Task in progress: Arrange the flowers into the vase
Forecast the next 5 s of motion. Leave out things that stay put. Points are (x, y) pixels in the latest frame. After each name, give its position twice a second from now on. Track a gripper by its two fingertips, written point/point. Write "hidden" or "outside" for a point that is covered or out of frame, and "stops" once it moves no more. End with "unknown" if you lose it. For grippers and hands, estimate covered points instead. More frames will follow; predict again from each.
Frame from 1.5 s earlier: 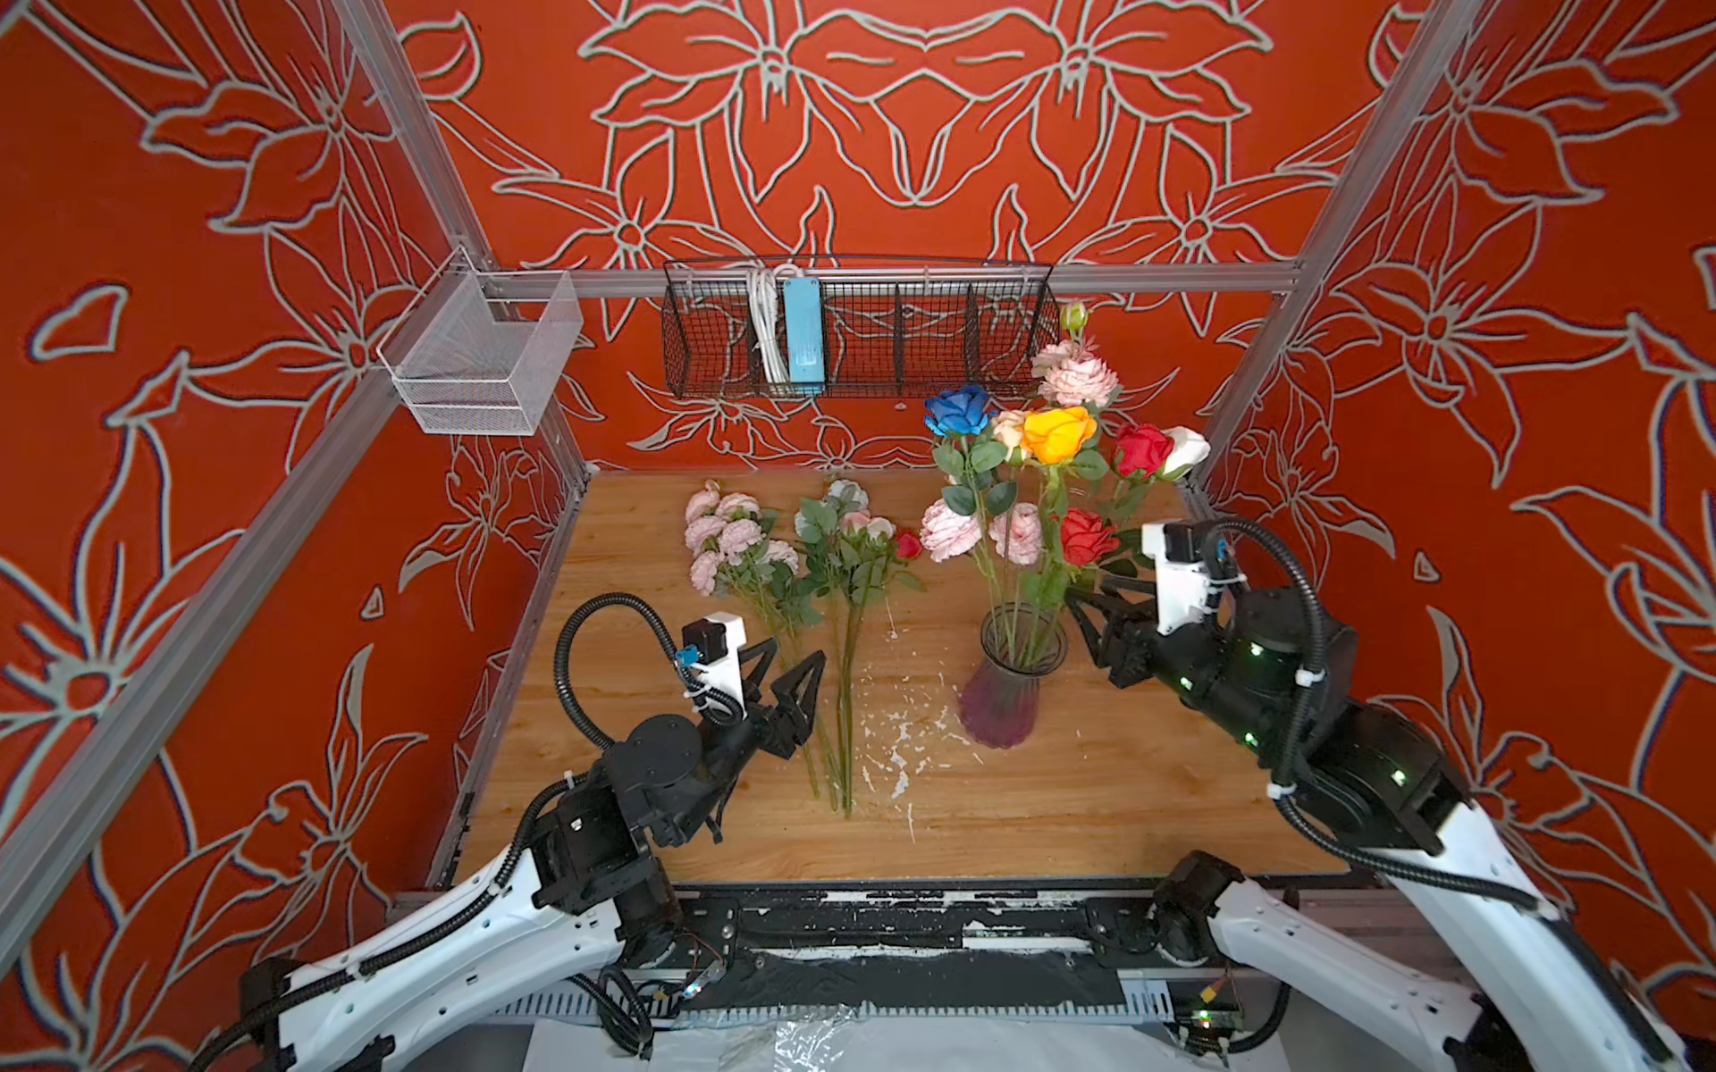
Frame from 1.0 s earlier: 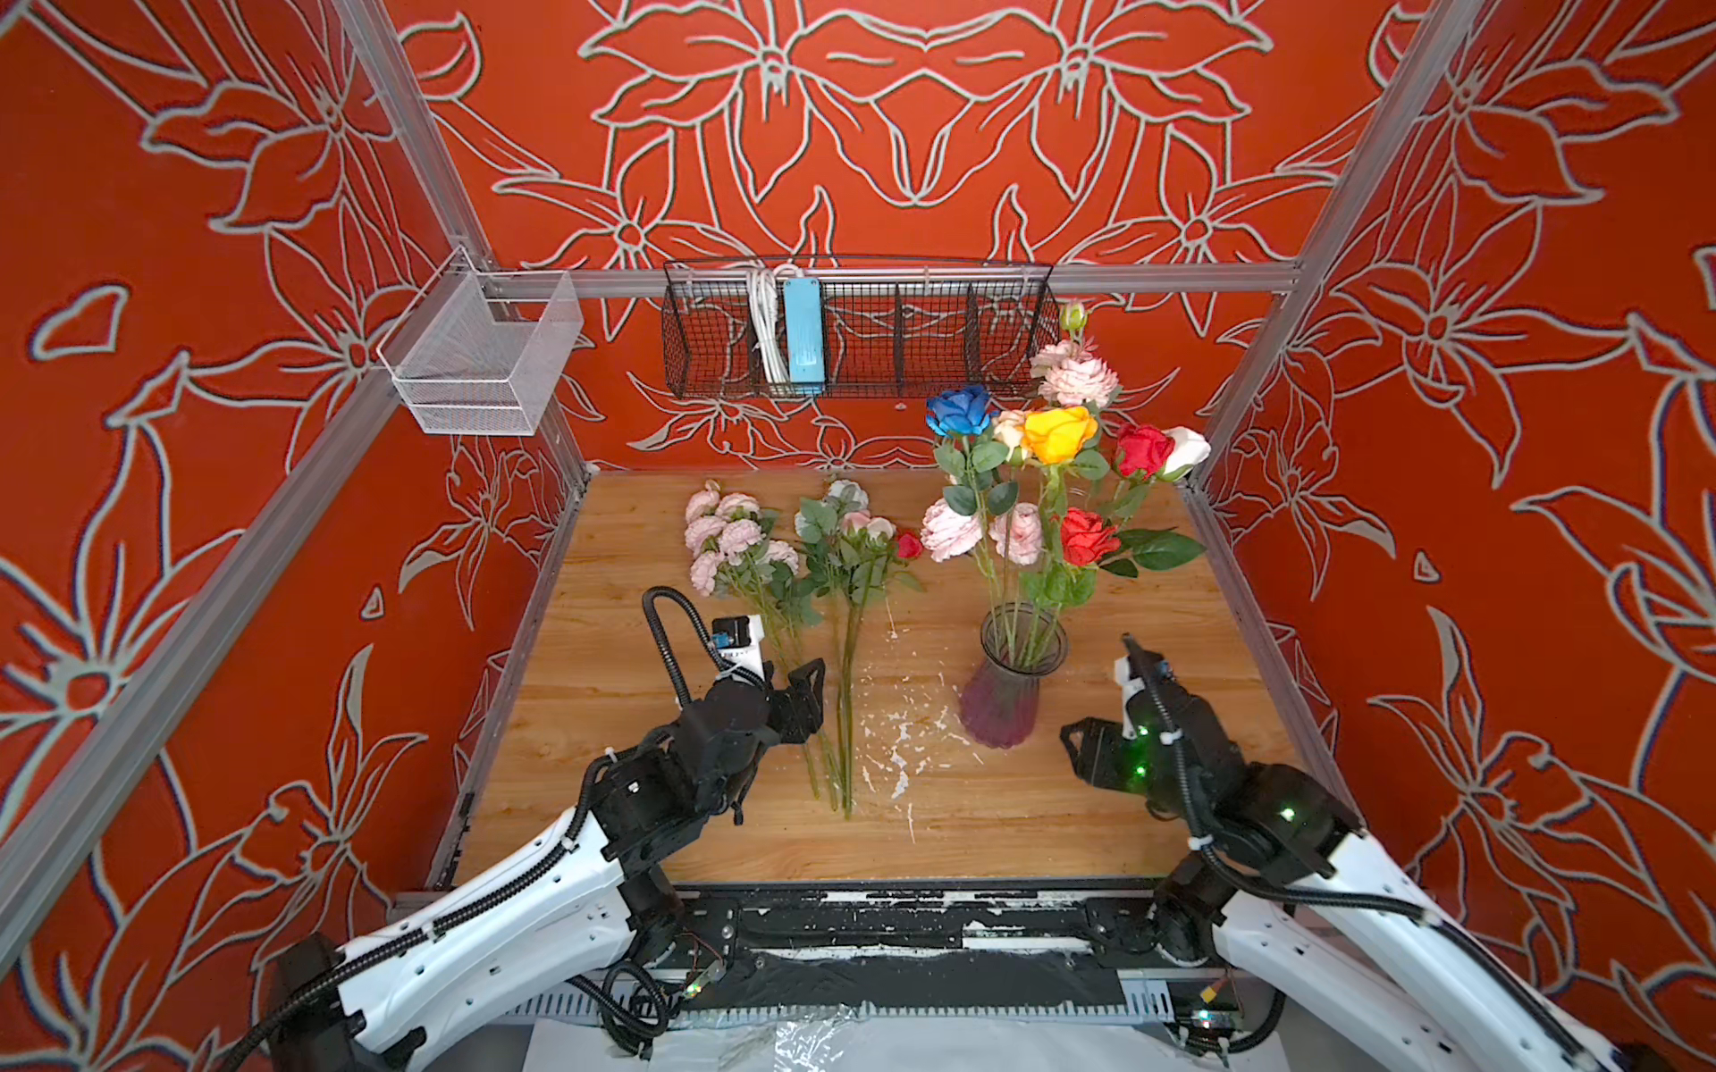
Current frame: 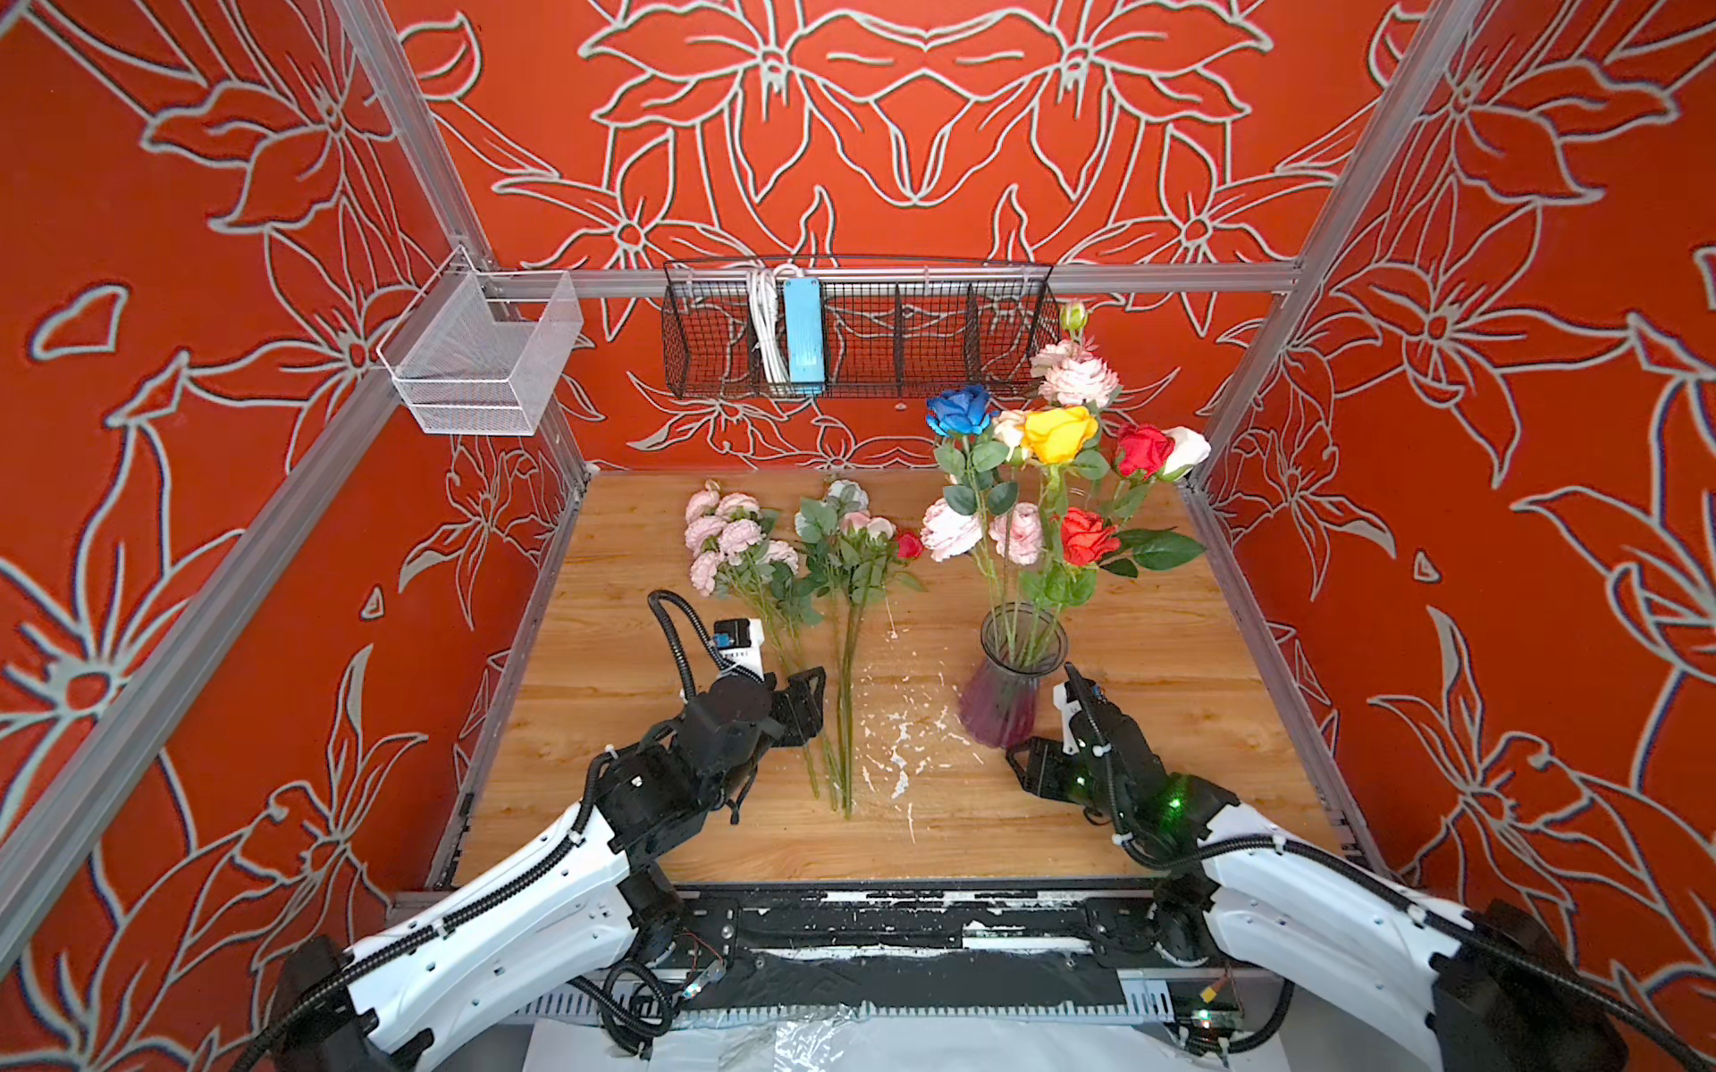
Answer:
purple glass vase: (1011, 678) (996, 652) (982, 627) (972, 606) (962, 591) (958, 567) (957, 554) stops
multicoloured rose bouquet: (1048, 482) (1028, 459) (1008, 435) (1001, 419) (1007, 408) (1006, 389) (998, 377) stops
robot's left gripper: (776, 676)/(822, 673) (775, 674)/(821, 671) (761, 672)/(807, 668) (744, 679)/(789, 675) (742, 681)/(788, 676) (739, 679)/(785, 673) (740, 679)/(786, 674) (758, 673)/(805, 671) (782, 649)/(830, 648) stops
robot's right gripper: (1009, 752)/(1037, 758) (1001, 735)/(1029, 739) (987, 697)/(1014, 704) (968, 678)/(993, 686) (955, 661)/(980, 669) (951, 632)/(976, 640) (956, 623)/(983, 629) (1049, 552)/(1088, 561) (1088, 498)/(1125, 511) (1078, 509)/(1103, 518) (1091, 518)/(1096, 519)

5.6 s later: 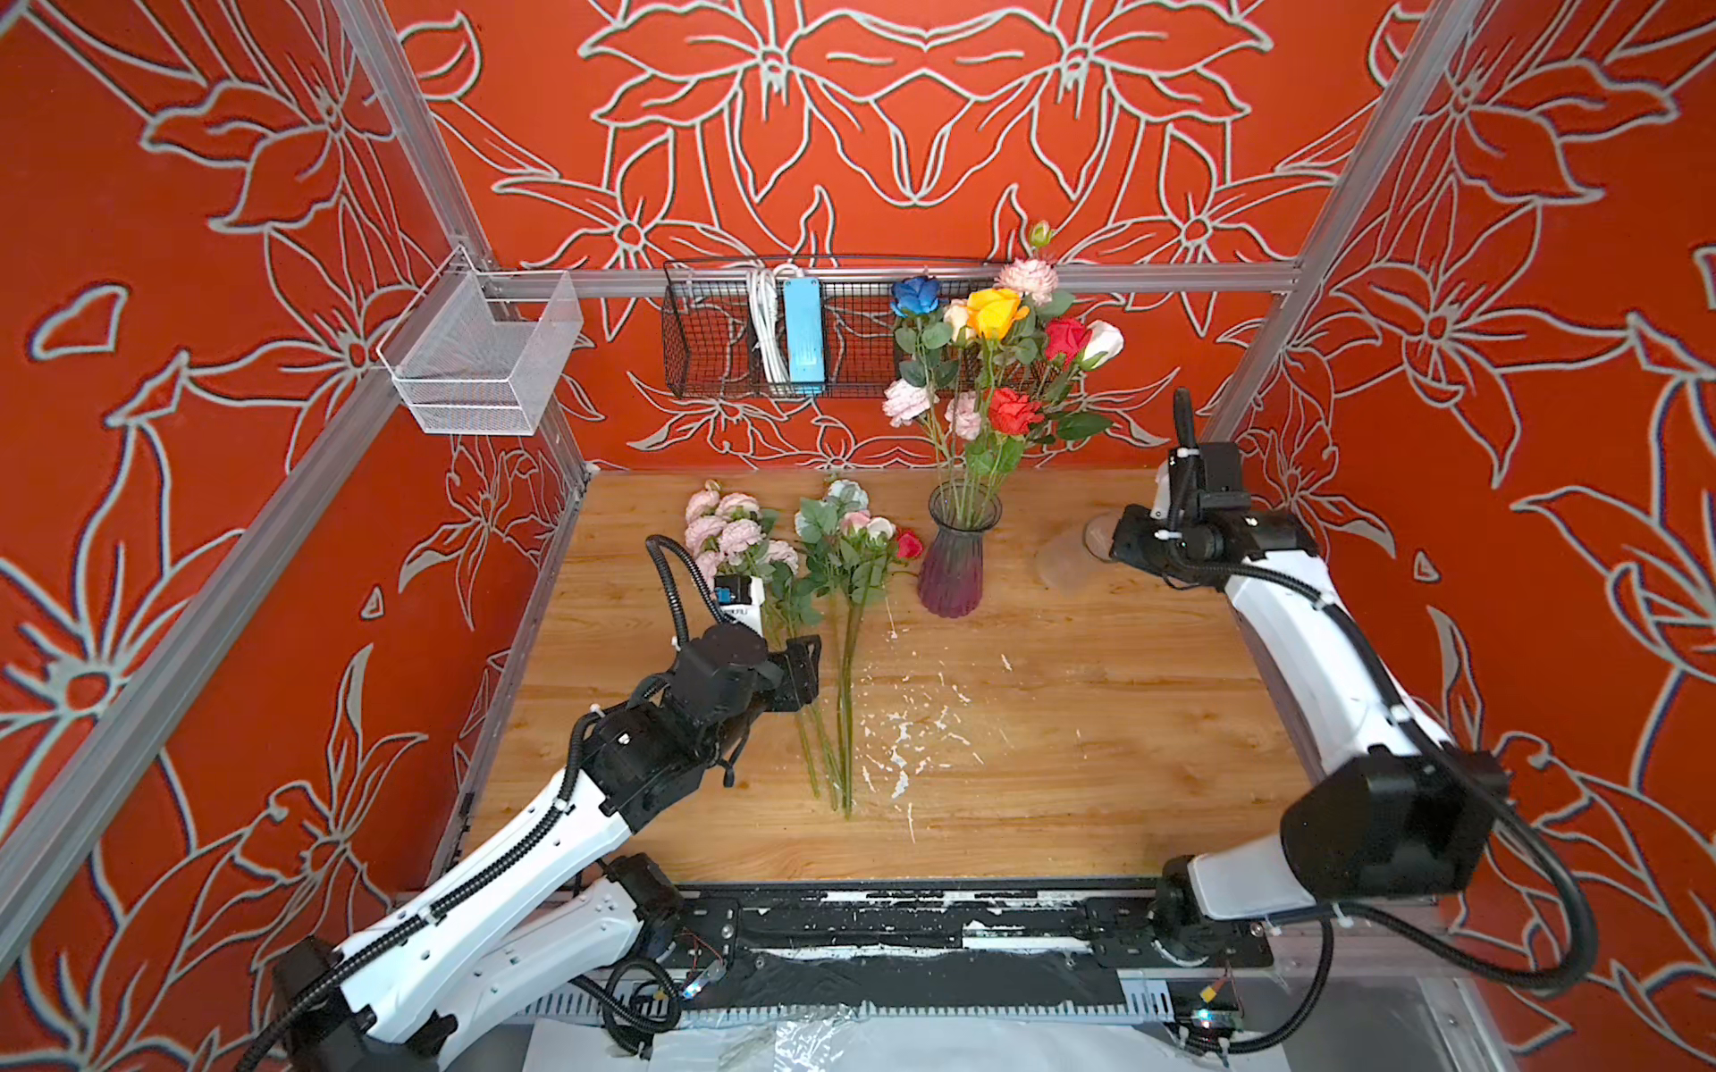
clear frosted vase: (1078, 552) (1059, 621) (996, 657) (969, 680) stops
pale blue flower stem: (837, 595) (837, 595) (837, 595) (837, 595) (837, 595) (837, 595) (837, 595) (839, 593) (836, 585) (821, 576) (836, 554)
robot's left gripper: (768, 643)/(818, 641) (790, 634)/(838, 631) (756, 695)/(799, 686) (758, 696)/(803, 690) (768, 686)/(814, 682) (780, 669)/(827, 666) (812, 658)/(845, 656) (837, 655)/(846, 654) (825, 610)/(827, 610) (800, 671)/(801, 671) (802, 710)/(804, 710)
robot's right gripper: (1122, 543)/(1127, 545) (1113, 618)/(1119, 618) (1034, 639)/(1039, 638) (995, 649)/(1000, 647) (985, 649)/(994, 647) (983, 631)/(1013, 623) (1048, 682)/(1079, 678) (1062, 704)/(1092, 702) (1066, 700)/(1095, 697) (1061, 693)/(1090, 691) (1048, 663)/(1077, 659)

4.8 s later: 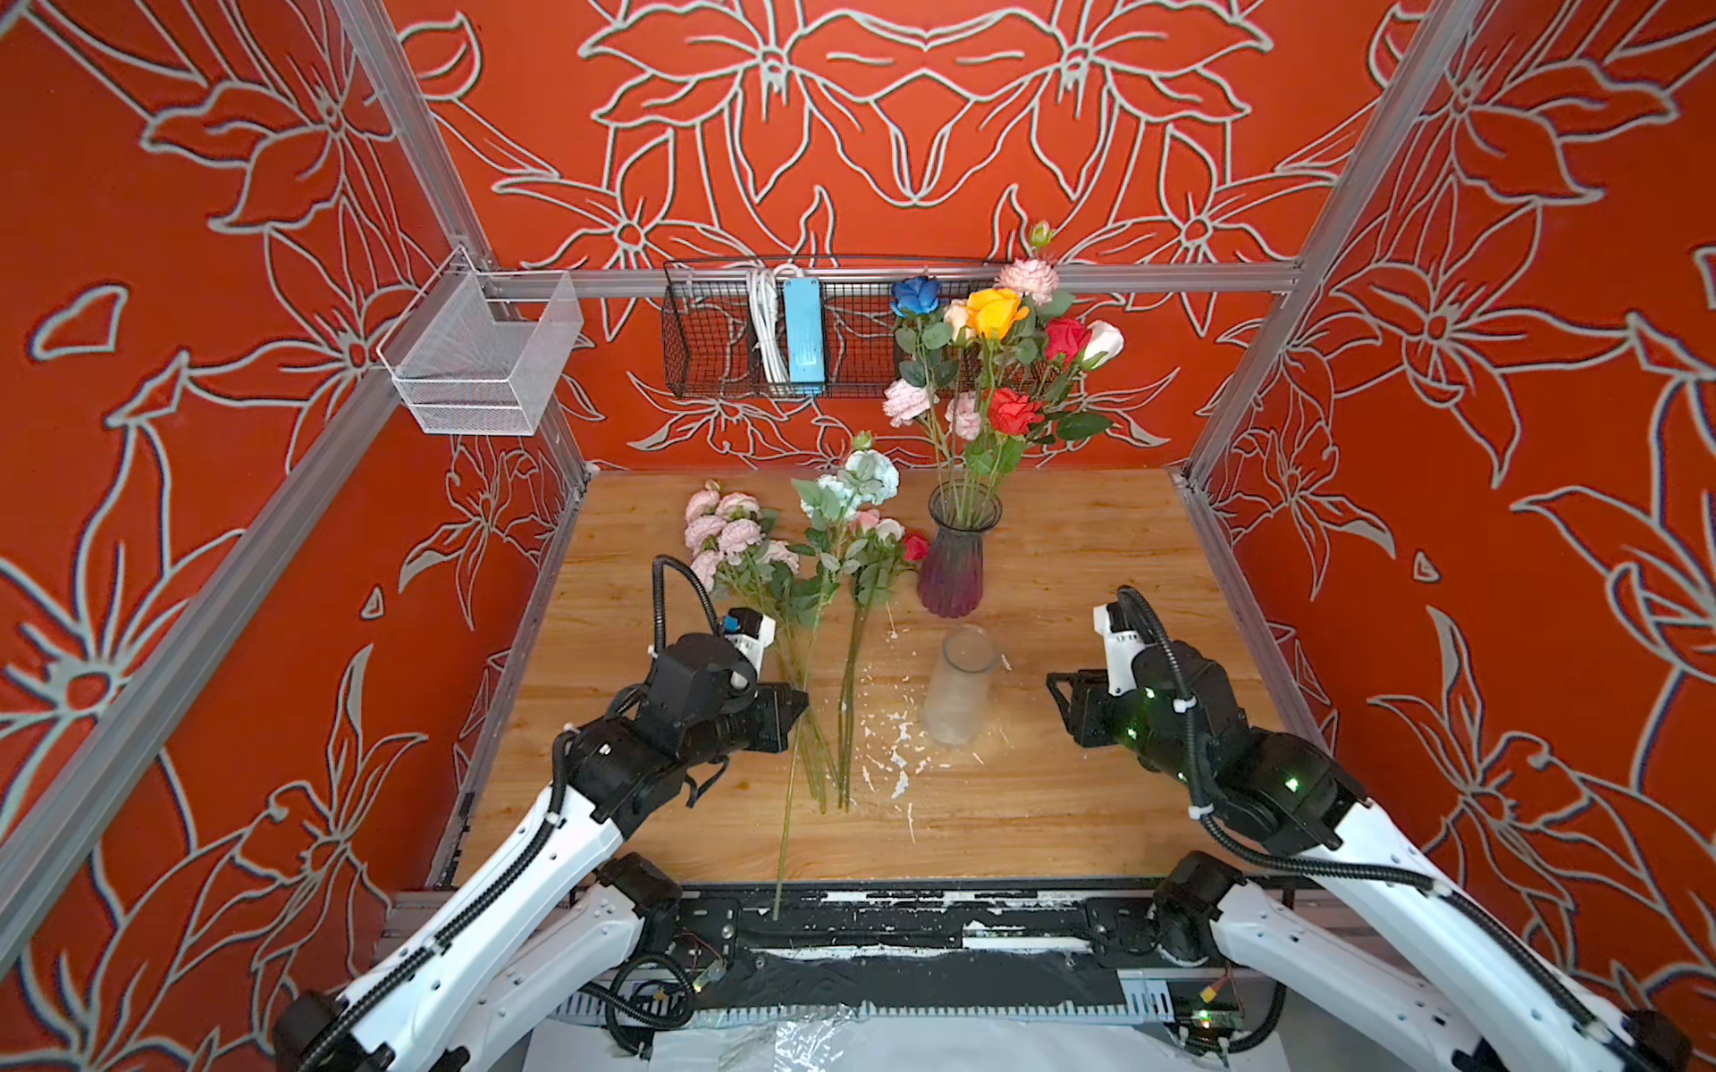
pale blue flower stem: (826, 576) (856, 509) (886, 442) (894, 392) (896, 381) (904, 386) (1110, 257) (1126, 298) (1046, 412) (1048, 442) (1038, 459)
robot's left gripper: (804, 701)/(806, 701) (809, 692)/(811, 692) (879, 615)/(880, 616) (884, 595)/(886, 596) (887, 586)/(888, 587) (878, 584)/(895, 594) (785, 617)/(826, 627) (768, 630)/(812, 634) (786, 638)/(830, 639) (800, 629)/(843, 628) (803, 630)/(846, 628)
robot's right gripper: (1049, 679)/(1078, 676) (994, 627)/(1032, 613) (887, 539)/(915, 531) (871, 536)/(893, 531) (884, 531)/(909, 522) (867, 524)/(869, 523) (995, 440)/(998, 439) (1014, 466)/(1017, 465) (988, 549)/(991, 548) (994, 569)/(1008, 566) (1007, 587)/(1023, 583)

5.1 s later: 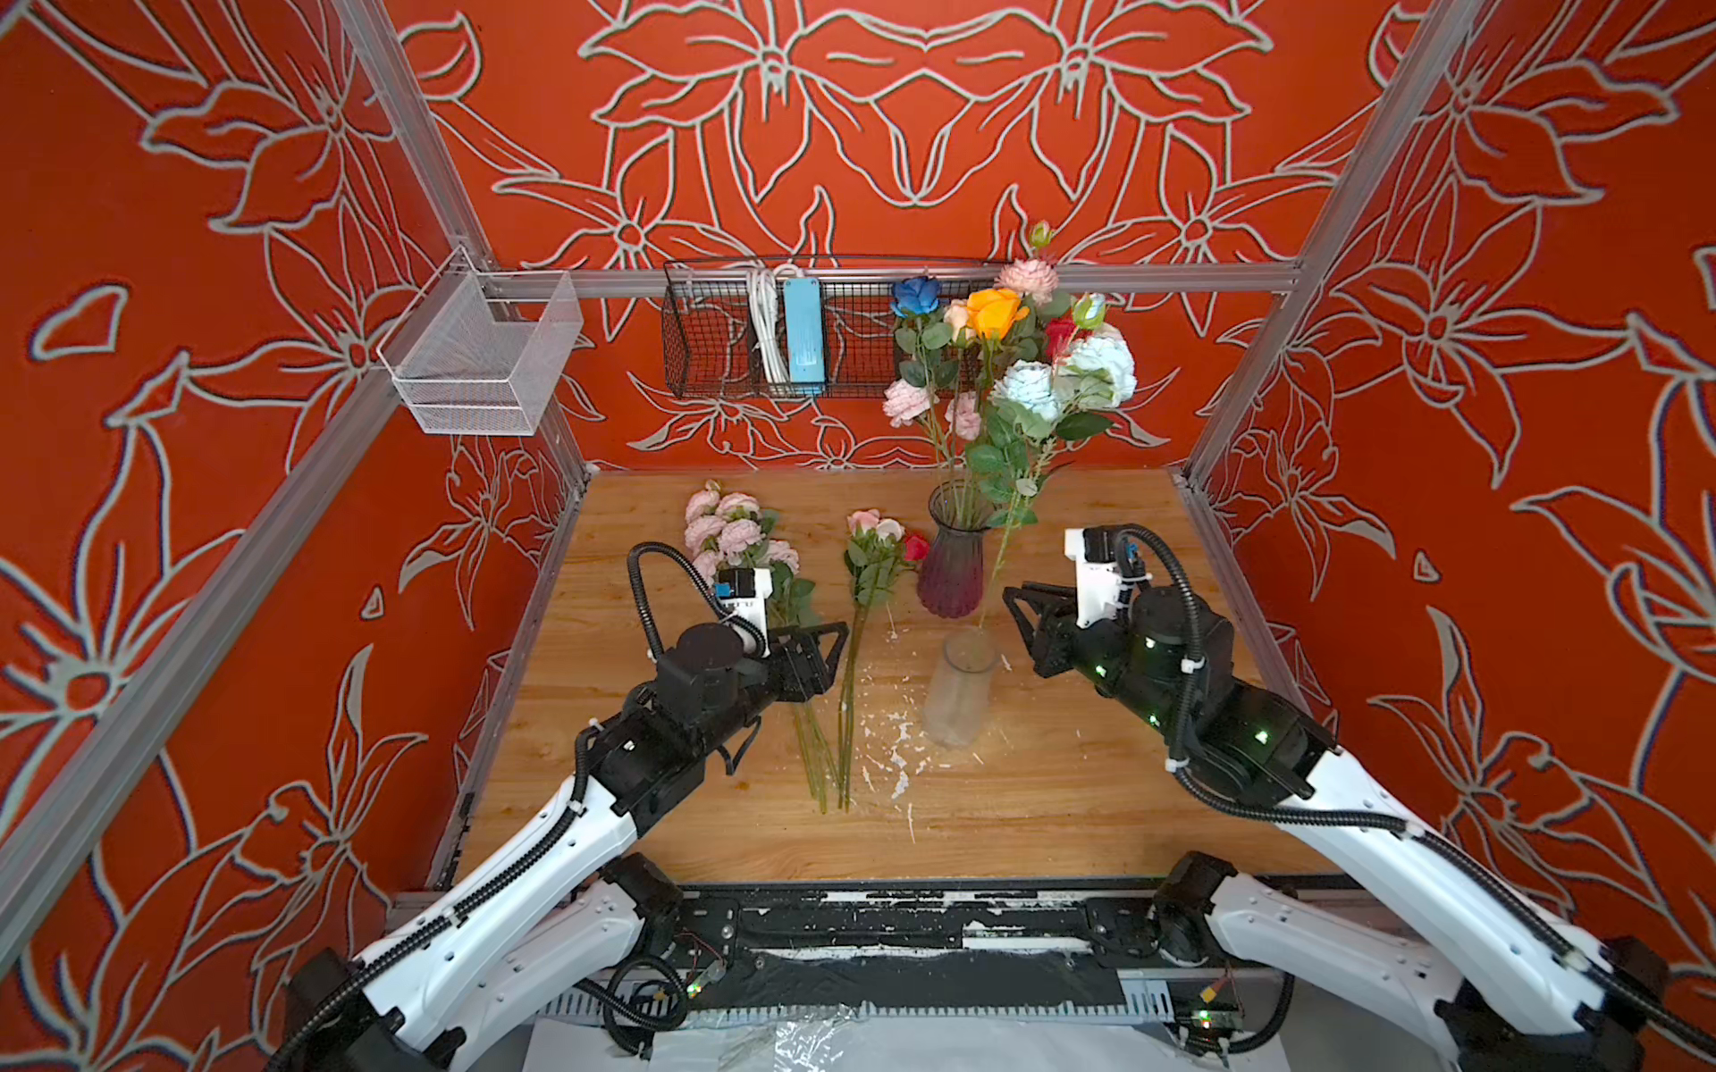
pink peony stem: (759, 611) (759, 611) (761, 610) (780, 599) (816, 579) (832, 599) (844, 671) (839, 675) (847, 681) (902, 579) (957, 477)
small pink carnation stem: (791, 635) (791, 635) (795, 633) (786, 631) (752, 634) (736, 642) stops
robot's left gripper: (803, 631)/(846, 629) (808, 643)/(840, 639) (797, 677)/(820, 674) (818, 667)/(820, 667) (810, 661)/(812, 661) (827, 646)/(833, 646) (826, 640)/(840, 641) (856, 738)/(890, 735) (877, 753)/(881, 753) (865, 683)/(868, 683) (915, 621)/(917, 622)
robot's right gripper: (1007, 592)/(1023, 588) (1061, 643)/(1078, 640) (1059, 674)/(1077, 672) (1058, 674)/(1076, 671) (1047, 669)/(1065, 667) (1041, 659)/(1059, 657) (1037, 659)/(1055, 657) (1039, 662)/(1056, 659) (1050, 664)/(1067, 661) (1050, 662)/(1068, 659) (1010, 643)/(1039, 621)

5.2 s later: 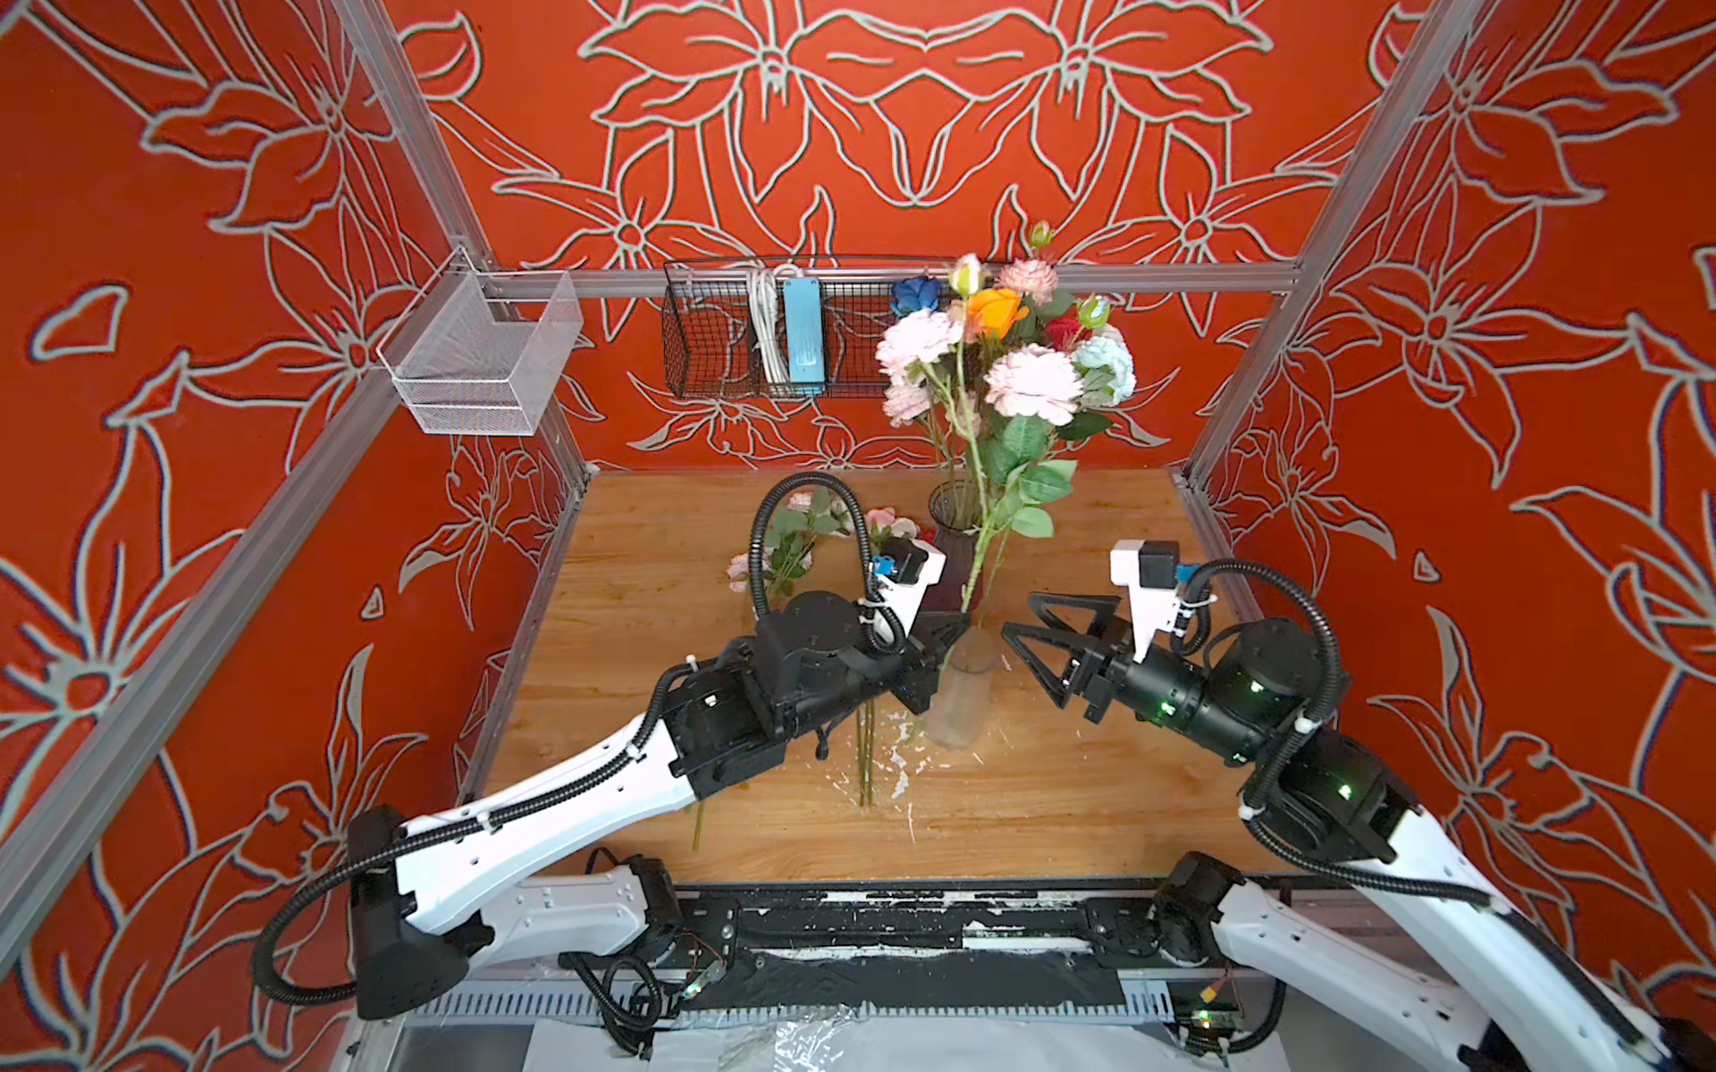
pink peony stem: (979, 437) (1001, 403) (1024, 369) (1021, 378) (978, 453) (941, 504) (928, 516) stops
robot's left gripper: (966, 618)/(968, 620) (1004, 637)/(1006, 639) (942, 611)/(985, 647) (828, 620)/(875, 645) (831, 637)/(882, 659) (819, 641)/(869, 656) (815, 644)/(864, 654) (767, 659)/(807, 651) (713, 702)/(752, 683) (757, 699)/(779, 689) (718, 689)/(756, 671)
robot's right gripper: (1003, 629)/(1026, 601) (979, 588)/(984, 583) (986, 545)/(989, 542) (969, 496)/(973, 493) (956, 573)/(959, 571) (957, 595)/(969, 588) (981, 593)/(999, 582) (1060, 640)/(1081, 635) (1060, 671)/(1084, 669) stops

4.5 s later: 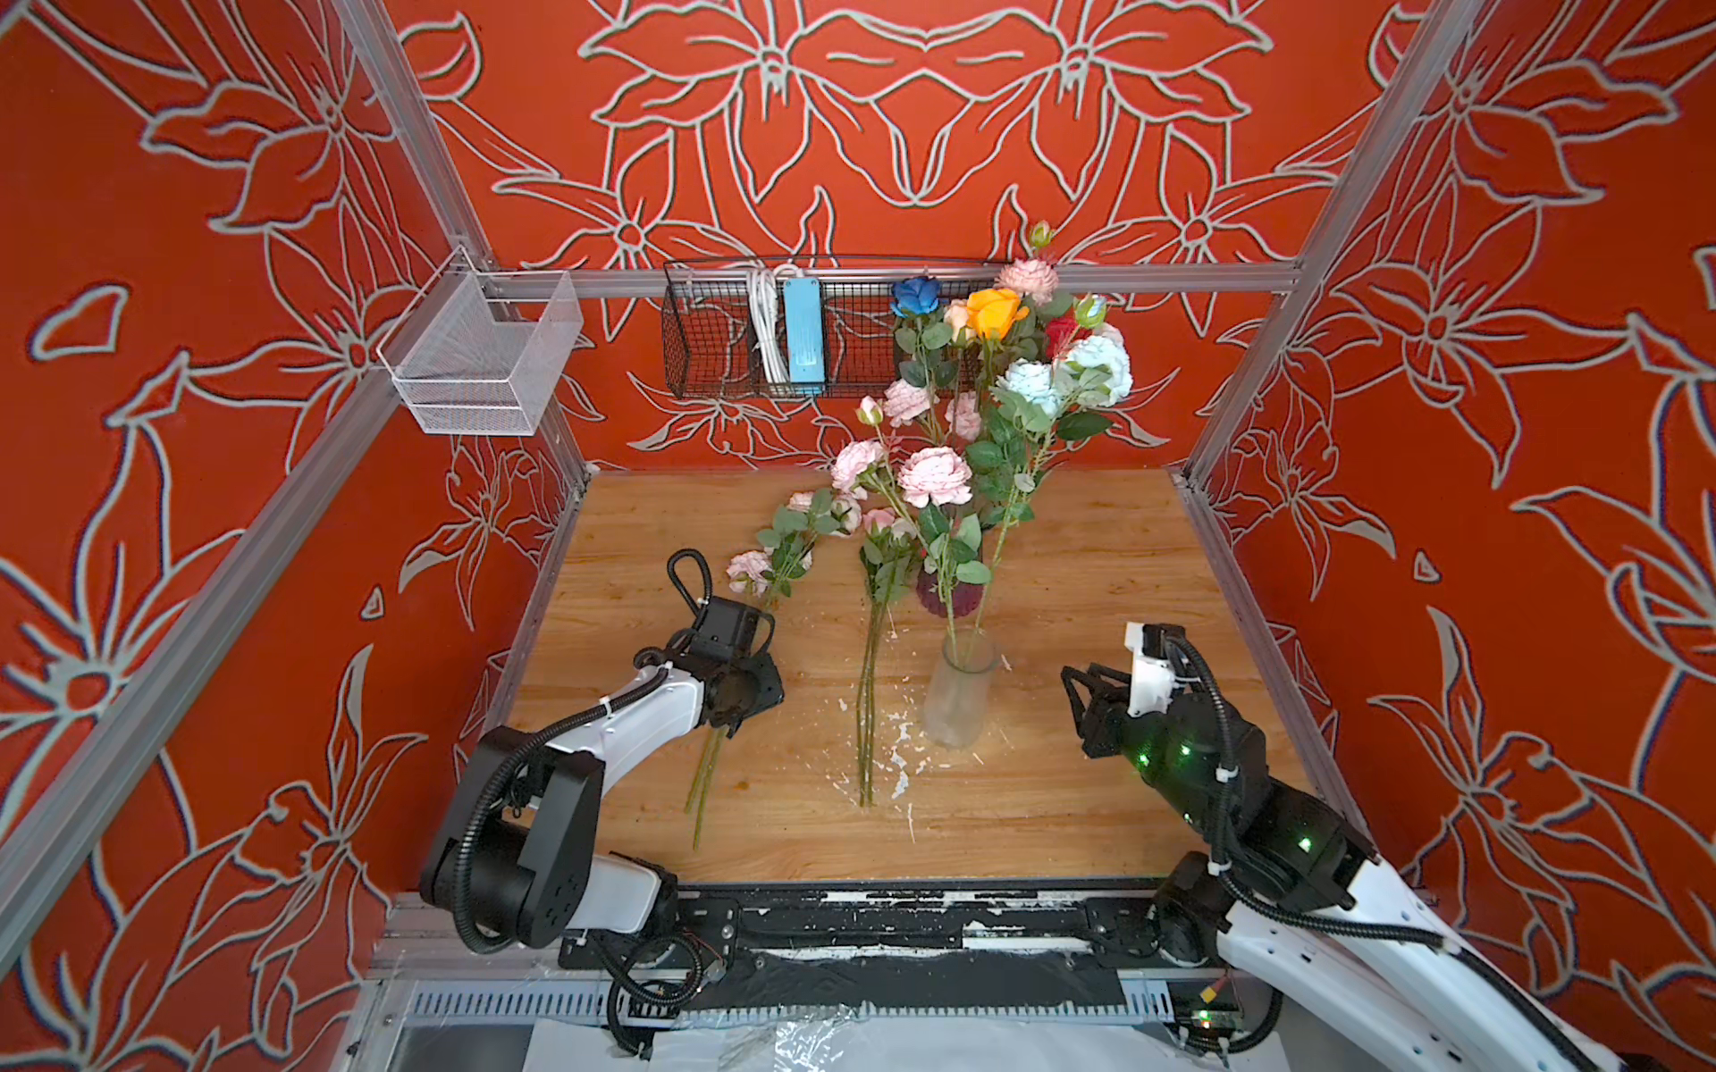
leafy pale pink flower stem: (769, 608) (773, 608) (798, 604) (813, 601) (819, 600) (825, 597) (827, 597) (826, 611) (826, 614) (808, 594) (786, 570)
small pink carnation stem: (732, 646) (737, 648) (772, 649) (789, 652) (794, 654) stops
robot's left gripper: (757, 699)/(779, 689) (718, 689)/(756, 671) (779, 689)/(811, 678) (809, 673)/(838, 668) (816, 697)/(825, 697) (822, 685)/(824, 684) (820, 663)/(822, 663) (802, 687)/(816, 686) (829, 658)/(853, 657) (836, 668)/(843, 668) (839, 632)/(841, 631)

